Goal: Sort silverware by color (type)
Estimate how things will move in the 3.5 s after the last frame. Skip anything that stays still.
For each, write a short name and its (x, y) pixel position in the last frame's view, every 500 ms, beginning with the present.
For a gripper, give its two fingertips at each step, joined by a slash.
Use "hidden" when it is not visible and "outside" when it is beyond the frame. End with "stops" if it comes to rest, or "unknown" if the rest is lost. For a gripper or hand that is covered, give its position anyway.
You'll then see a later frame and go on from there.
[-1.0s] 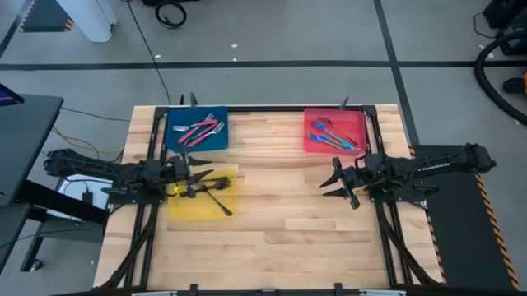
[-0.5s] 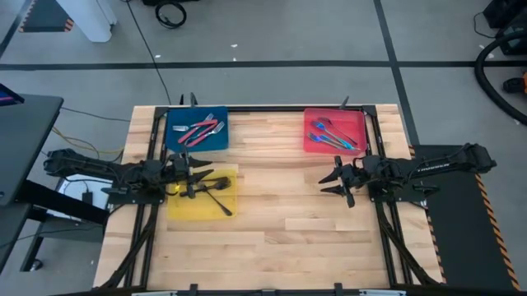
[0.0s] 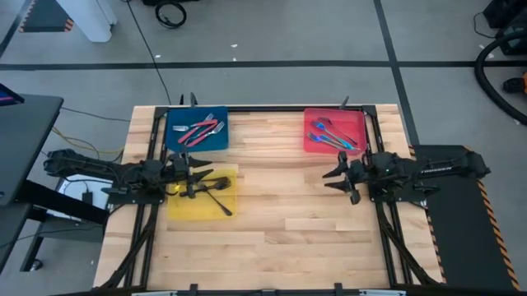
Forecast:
robot's left gripper: (212, 163)/(214, 170) (208, 159)/(209, 166) (198, 152)/(199, 159) (195, 149)/(196, 156) stops
robot's right gripper: (323, 185)/(322, 178) (333, 168)/(332, 161) stops

